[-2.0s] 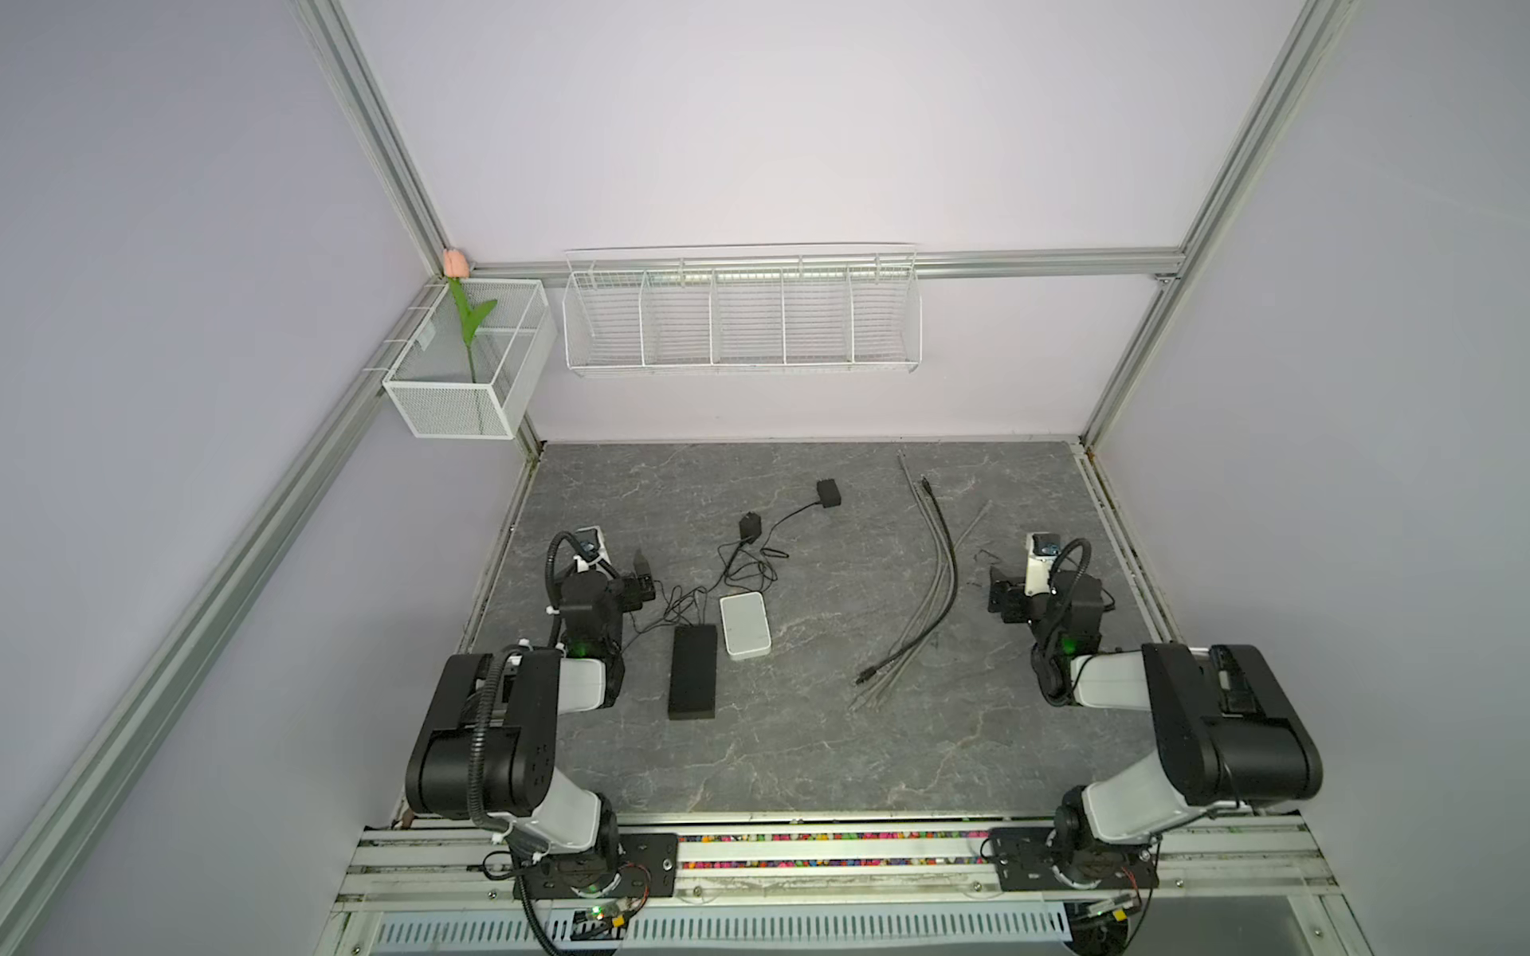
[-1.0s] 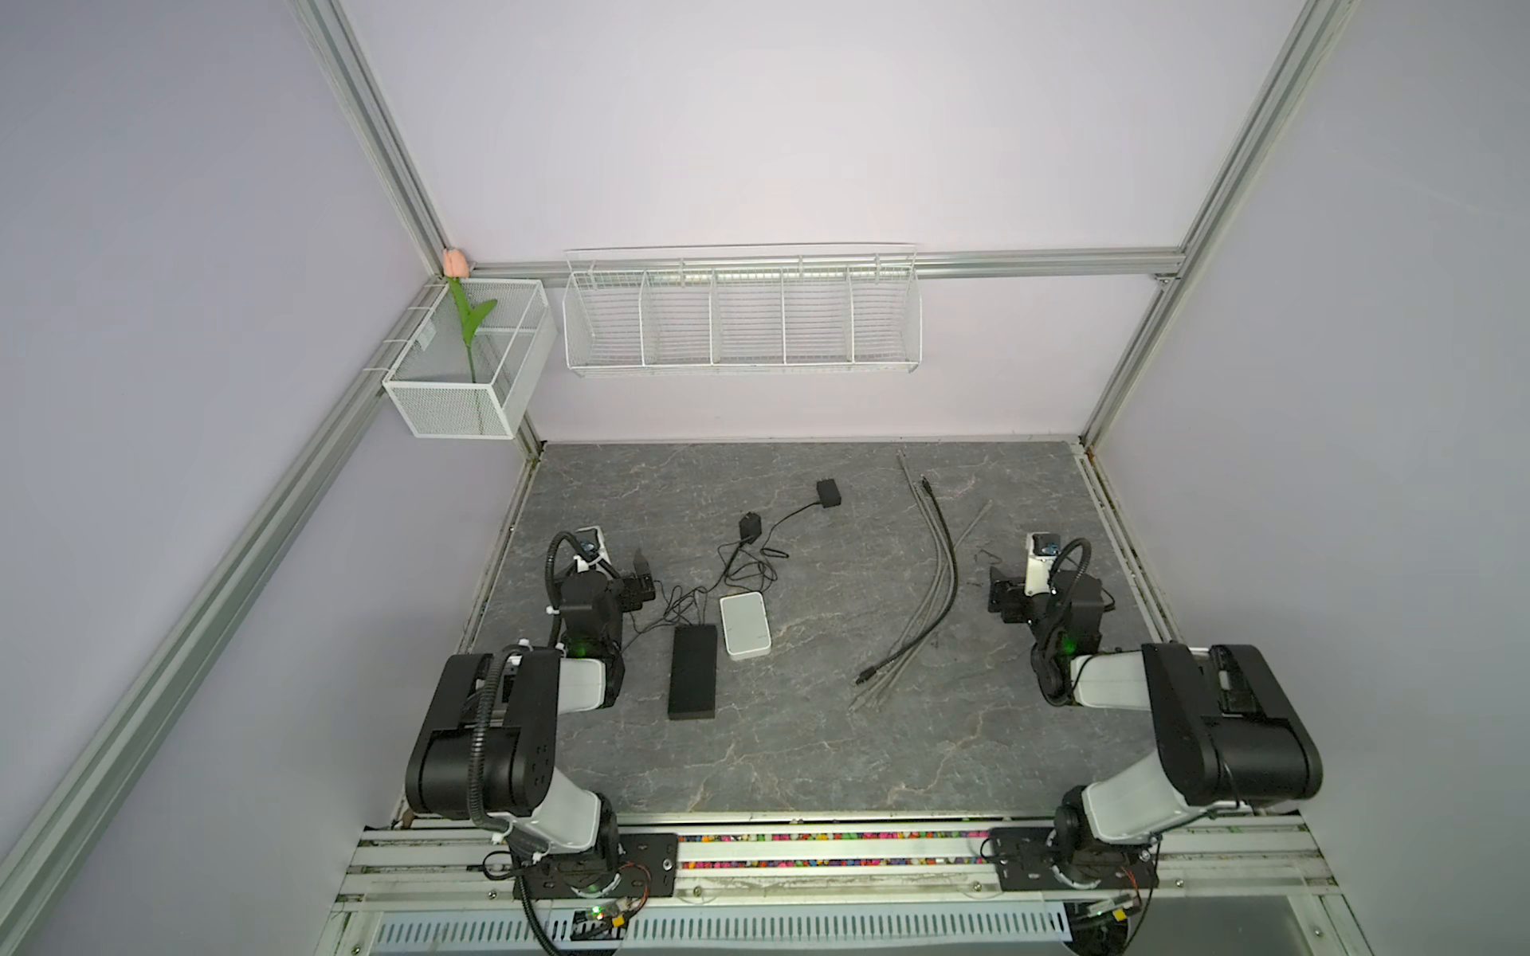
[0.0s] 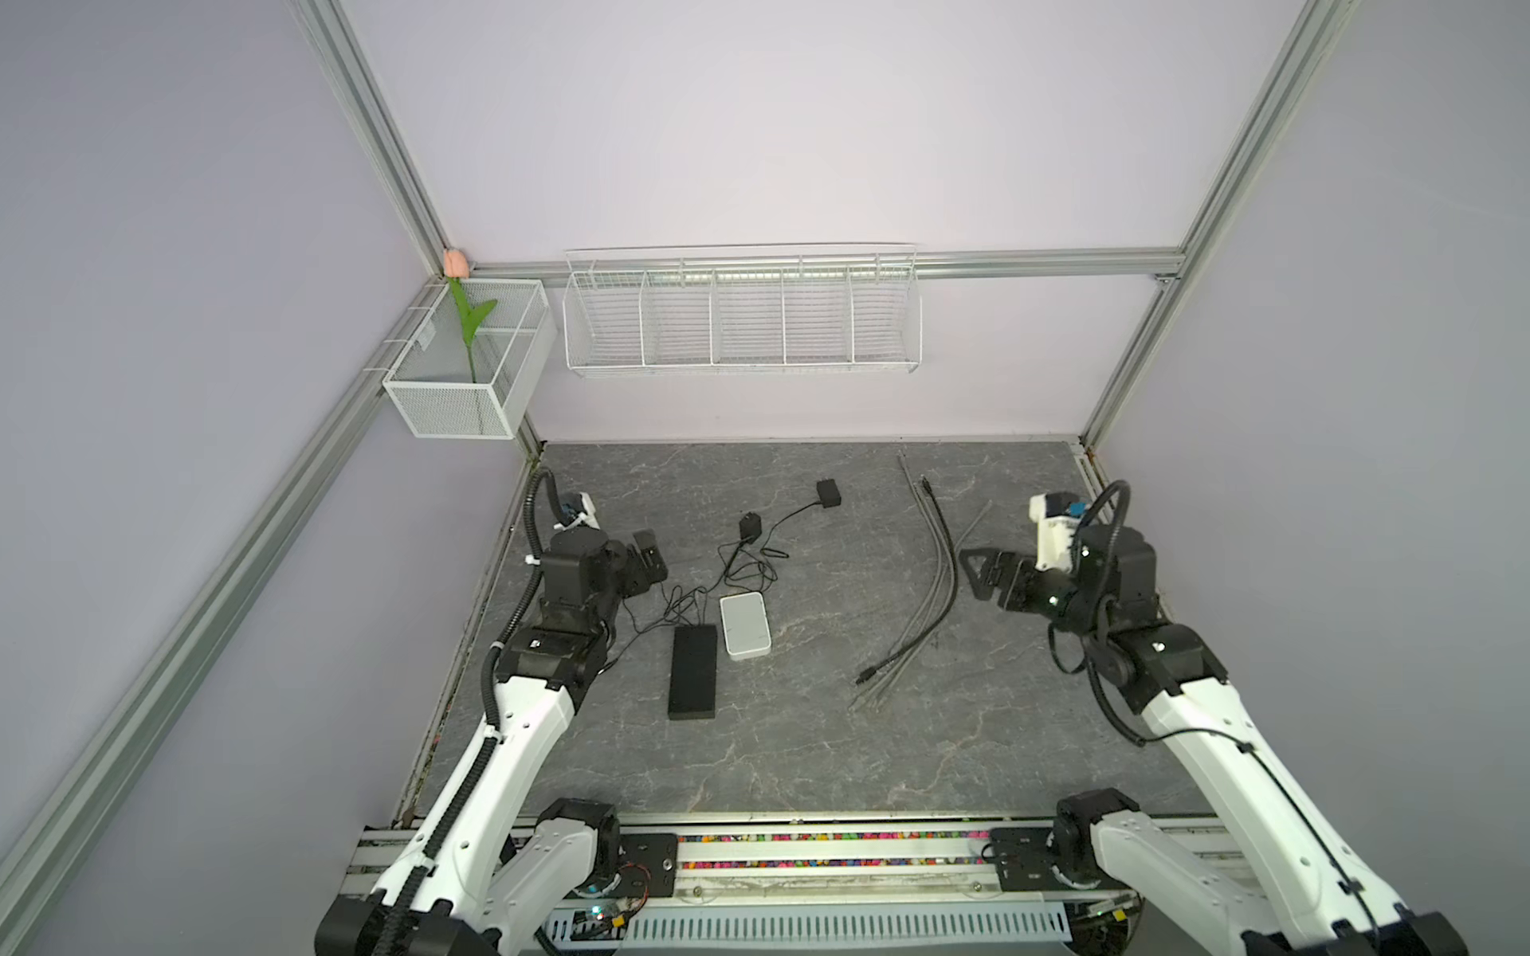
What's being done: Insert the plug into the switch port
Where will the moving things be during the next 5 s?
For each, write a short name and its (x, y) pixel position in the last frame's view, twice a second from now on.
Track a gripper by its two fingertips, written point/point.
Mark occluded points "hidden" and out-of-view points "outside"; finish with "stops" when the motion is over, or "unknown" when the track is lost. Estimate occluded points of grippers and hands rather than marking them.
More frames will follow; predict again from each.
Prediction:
left gripper: (634, 535)/(653, 533) (641, 591)/(661, 603) (641, 604)/(667, 618) (642, 610)/(667, 624) (647, 612)/(670, 626) (658, 615)/(675, 623) (670, 616)/(677, 621) (672, 600)/(680, 604) (676, 563)/(683, 568) (689, 576)/(695, 580) (703, 588)/(708, 593)
right gripper: (963, 571)/(963, 550) (904, 674)/(888, 645) (893, 682)/(875, 653) (889, 684)/(872, 655) (889, 683)/(870, 655) (886, 681)/(870, 654) (884, 678)/(867, 652) (877, 679)/(859, 653) (855, 684)/(837, 658) (793, 671)/(782, 643) (732, 658)/(728, 629)

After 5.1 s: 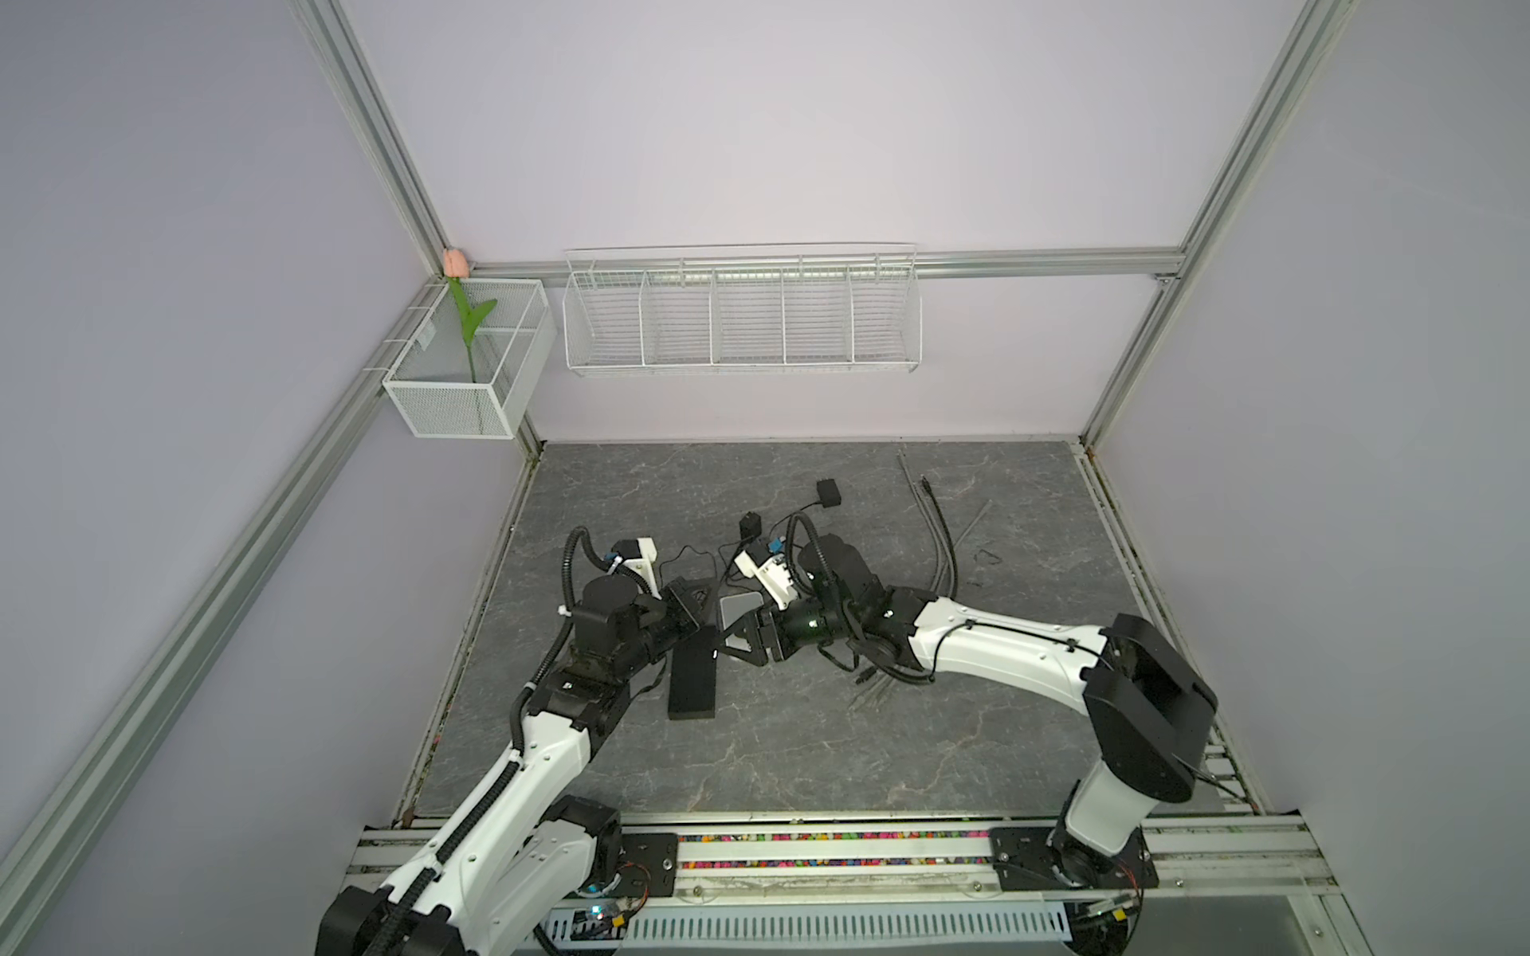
black network switch: (691, 672) (691, 672) (691, 672) (691, 672) (691, 672) (691, 672) (691, 672) (693, 672) (698, 672) (703, 667) (696, 607)
black power adapter cord with plug: (708, 581) (708, 581) (708, 581) (708, 581) (708, 580) (713, 577) (720, 576) (725, 575) (729, 574) stops
left gripper: (705, 590)/(710, 595) (705, 595)/(710, 600) (705, 597)/(710, 602) (704, 597)/(710, 602) (695, 589)/(708, 603) (679, 599)/(705, 626) (674, 635)/(712, 654) (673, 651)/(720, 660) (677, 662)/(724, 664) (681, 657)/(729, 660) (677, 609)/(722, 612)
right gripper: (720, 655)/(717, 626) (717, 648)/(713, 622) (714, 641)/(712, 625) (714, 636)/(714, 629) (722, 632)/(722, 625) (752, 620)/(752, 612) (781, 612)/(781, 605) (788, 612)/(788, 605) (796, 612)/(796, 605) (801, 612)/(801, 605) (810, 607)/(810, 600)

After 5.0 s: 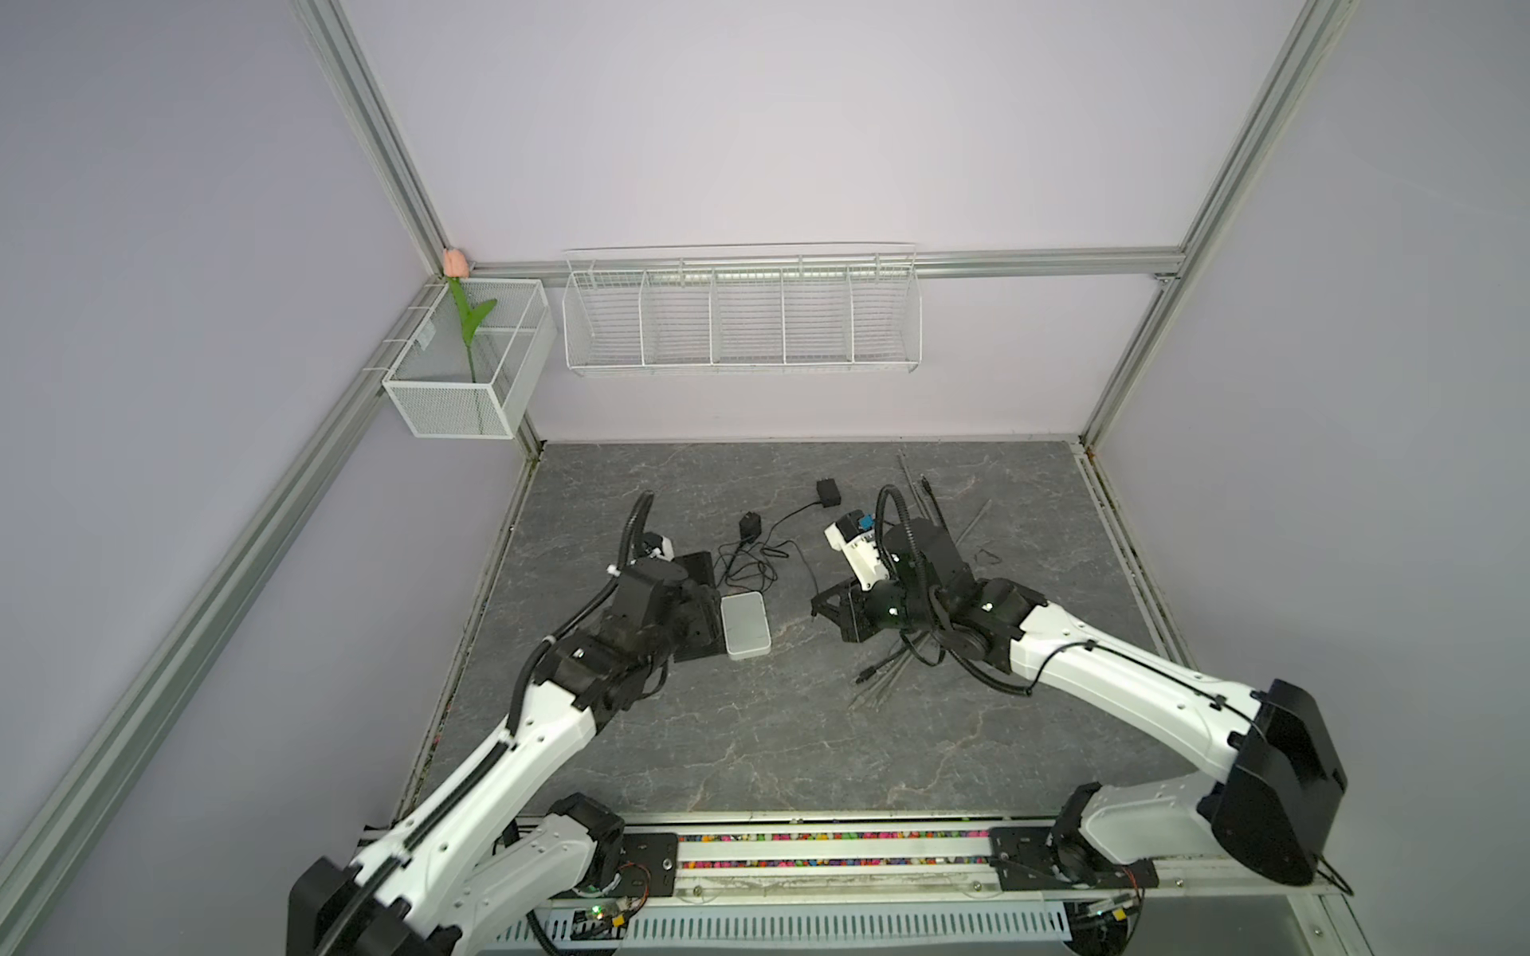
black network switch: (696, 607) (734, 621) (772, 636) (782, 670) (783, 677) stops
left gripper: (677, 609)/(722, 612) (712, 632)/(754, 642) (748, 655)/(787, 672) (756, 688)/(792, 705) stops
right gripper: (810, 607)/(810, 600) (818, 588)/(818, 581) (825, 569)/(825, 562) (810, 598)/(810, 590) (800, 625)/(800, 617) (799, 634)/(799, 627) (799, 643)/(799, 636) (796, 643)/(796, 636) (793, 643)/(793, 636) stops

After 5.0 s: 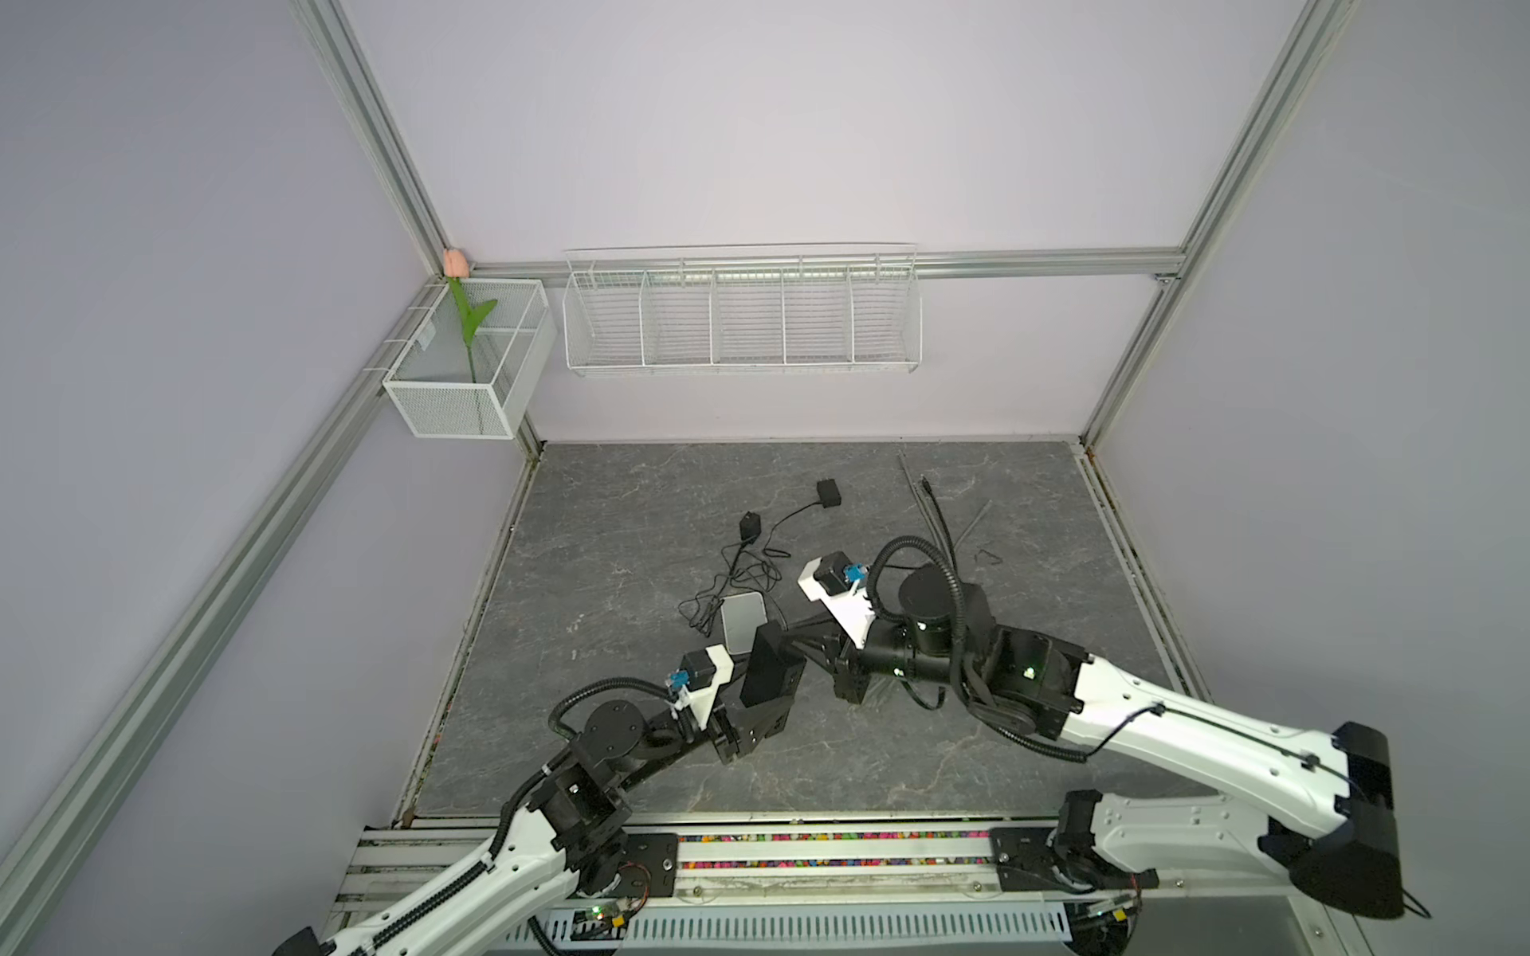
black network switch: (772, 679) (765, 679) (731, 656) (689, 663) (674, 667) (673, 675) (689, 682) (729, 686) (748, 676) stops
small white network switch: (746, 624) (746, 624) (746, 624) (746, 624) (748, 625) (776, 611) (838, 572) (846, 557) stops
black power adapter cord with plug: (729, 581) (727, 583) (707, 582) (688, 588) (682, 595) (681, 596) (688, 593) (708, 590) stops
left gripper: (748, 695)/(787, 712) (741, 695)/(779, 712) (709, 669)/(755, 680) (667, 671)/(716, 674) (653, 677)/(704, 676) (652, 683)/(704, 681) (667, 688)/(718, 687) (705, 686)/(753, 688) (724, 669)/(774, 674) (736, 643)/(782, 664) (734, 641)/(760, 672)
right gripper: (782, 638)/(782, 631) (777, 641)/(777, 629) (804, 664)/(799, 649) (780, 655)/(764, 628) (743, 656)/(721, 622) (771, 633)/(744, 603) (833, 591)/(807, 562) (837, 590)/(822, 557) (853, 638)/(827, 607) (870, 669)/(834, 638) (863, 712)/(815, 688)

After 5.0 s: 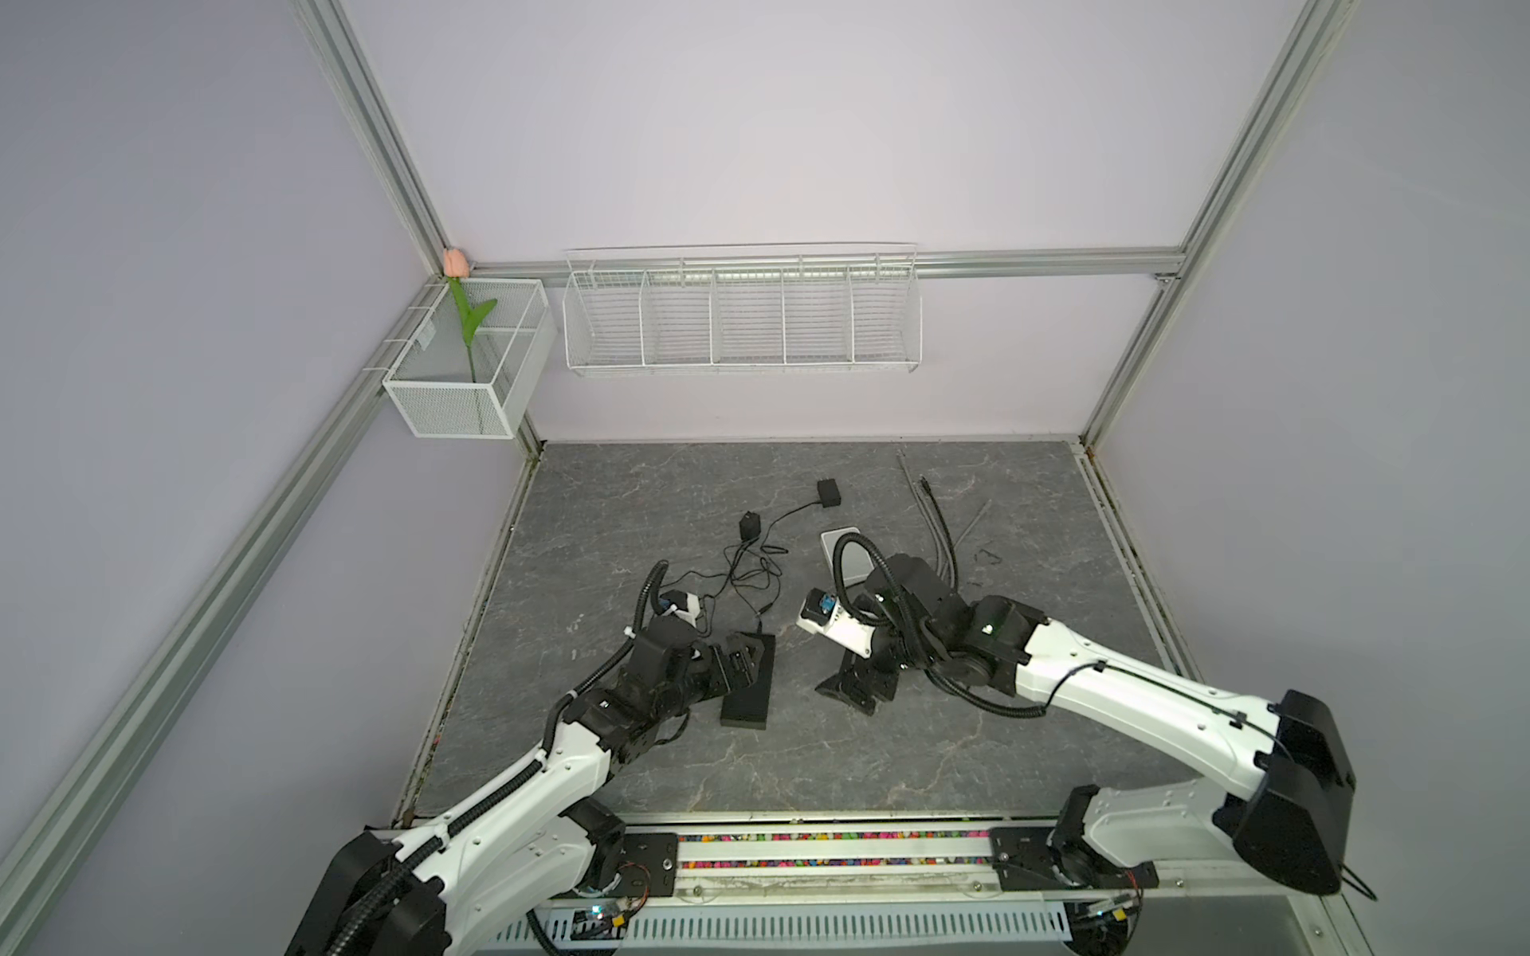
black ethernet cable: (944, 595) (944, 595) (944, 595) (944, 595) (944, 595) (944, 595) (944, 595) (946, 600) (965, 630) (945, 635) (919, 633)
left gripper: (734, 641)/(760, 672) (727, 652)/(751, 691) (720, 664)/(743, 703) (716, 665)/(740, 704) (714, 660)/(738, 698) (705, 655)/(729, 693) (705, 652)/(729, 691) (703, 652)/(727, 690) (718, 641)/(738, 679) (753, 622)/(767, 660) (765, 613)/(776, 651)
right gripper: (863, 712)/(815, 688) (884, 684)/(841, 669) (899, 672)/(856, 672) (894, 667)/(854, 667) (892, 669)/(855, 669) (889, 670)/(859, 672) (882, 674)/(868, 676) (874, 668)/(867, 671) (858, 658)/(851, 655) (845, 652)/(840, 647) (838, 661)/(833, 656)

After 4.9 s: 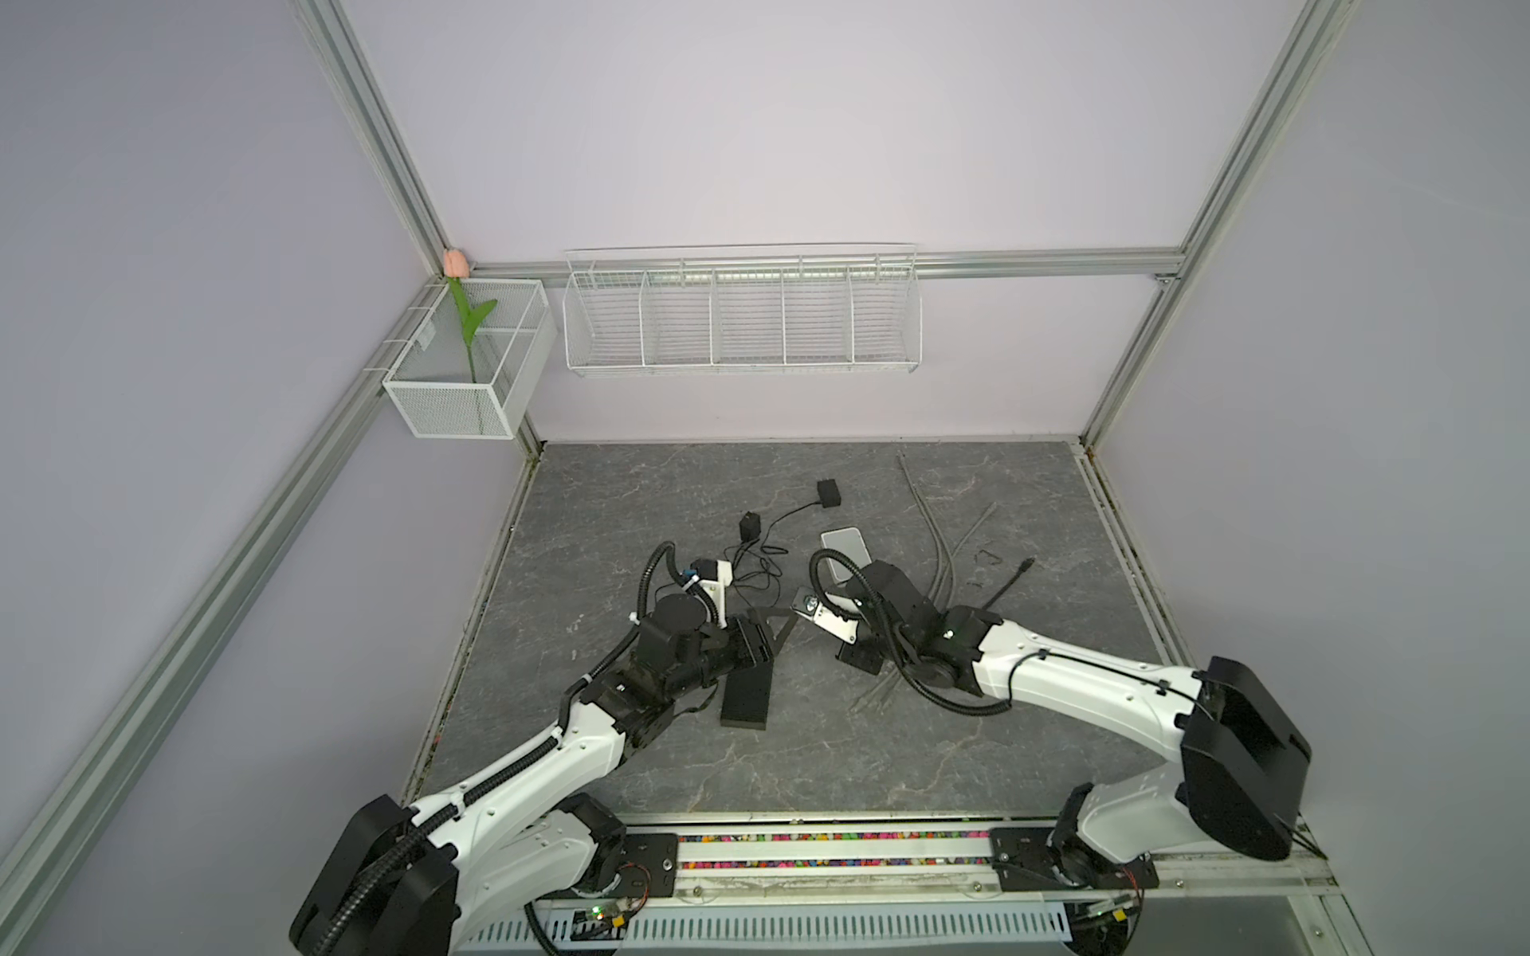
right gripper: (839, 660)/(834, 655) (835, 666)/(830, 661) (837, 667)/(832, 662) (840, 667)/(832, 657) (850, 641)/(831, 618) (833, 655)/(816, 635) (814, 655)/(801, 638) (807, 651)/(799, 640) stops

